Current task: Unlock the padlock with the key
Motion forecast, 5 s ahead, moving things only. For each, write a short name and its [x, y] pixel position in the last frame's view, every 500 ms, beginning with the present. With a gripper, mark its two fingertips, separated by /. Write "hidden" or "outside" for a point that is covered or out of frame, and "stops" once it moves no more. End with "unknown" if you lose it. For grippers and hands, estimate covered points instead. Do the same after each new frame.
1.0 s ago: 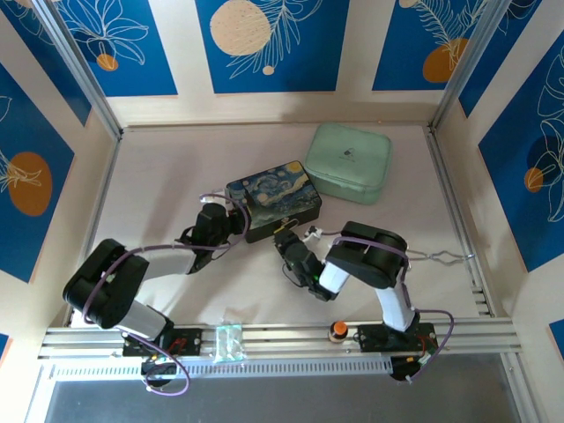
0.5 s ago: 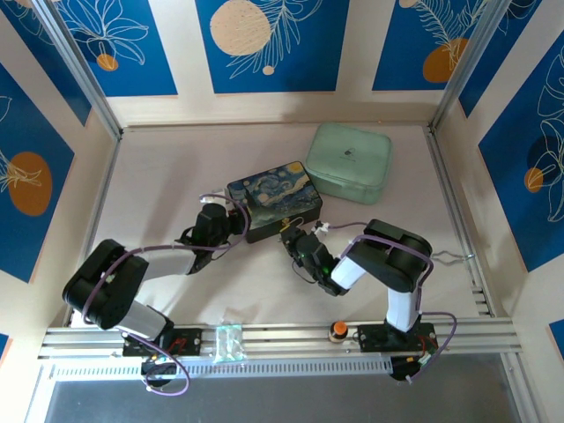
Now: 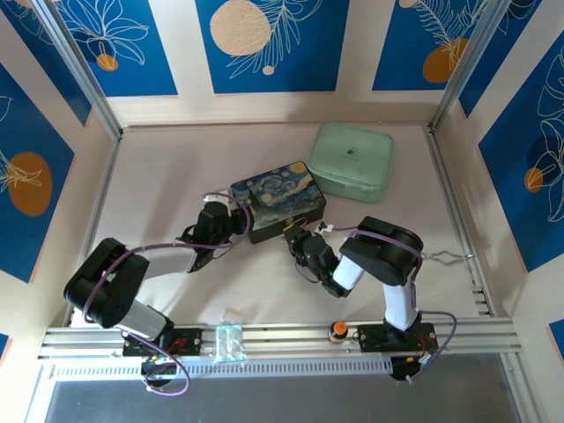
Starry Night tin box: [279, 202] [281, 203] [283, 204] [285, 206] [286, 209] [288, 212] [289, 214] [290, 215] [291, 216] [293, 217] [298, 216]
brass padlock with key: [293, 226] [296, 227] [299, 228] [302, 230] [303, 233] [304, 236] [305, 238] [304, 241] [303, 244] [302, 247] [309, 247]
robot's left gripper: [237, 213]/[247, 211] [239, 213]/[248, 212] [237, 213]/[247, 212] [236, 212]/[245, 210] [235, 212]/[245, 210] [224, 235]/[233, 233] [226, 221]/[245, 218] [234, 225]/[257, 224] [235, 224]/[257, 223] [240, 222]/[258, 221] [247, 217]/[262, 216]
robot's right gripper: [290, 228]/[291, 231] [294, 230]/[295, 232] [298, 232]/[299, 235] [300, 233]/[301, 236] [303, 236]/[305, 240] [305, 243]/[308, 246] [302, 242]/[305, 245] [302, 242]/[306, 246] [300, 246]/[303, 249] stops

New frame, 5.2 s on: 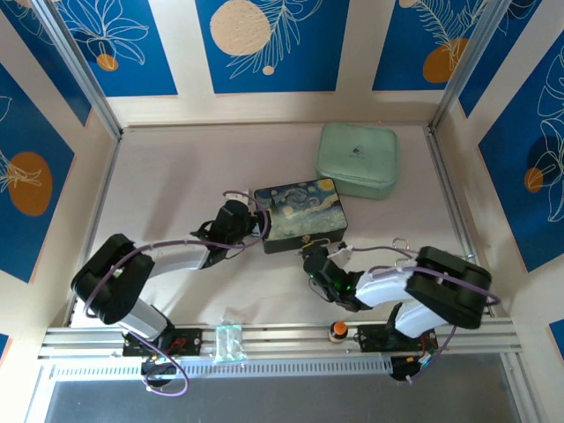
brass padlock with key: [313, 247] [330, 253] [340, 259] [336, 263] stops
robot's left gripper: [249, 216]/[264, 215] [250, 213]/[265, 212] [250, 206]/[267, 206] [243, 203]/[264, 203] [236, 194]/[260, 194] [229, 194]/[254, 194] [189, 191]/[223, 193] [154, 206]/[186, 205] [158, 204]/[189, 202] stops
robot's right gripper: [311, 246]/[311, 249] [329, 251]/[330, 253] [333, 261]/[335, 262] [329, 268]/[335, 271] [332, 272]/[340, 274] [331, 273]/[348, 276] [348, 228]/[373, 235] [373, 217]/[397, 222] [372, 203]/[395, 207] [359, 197]/[387, 198] [358, 197]/[386, 197]

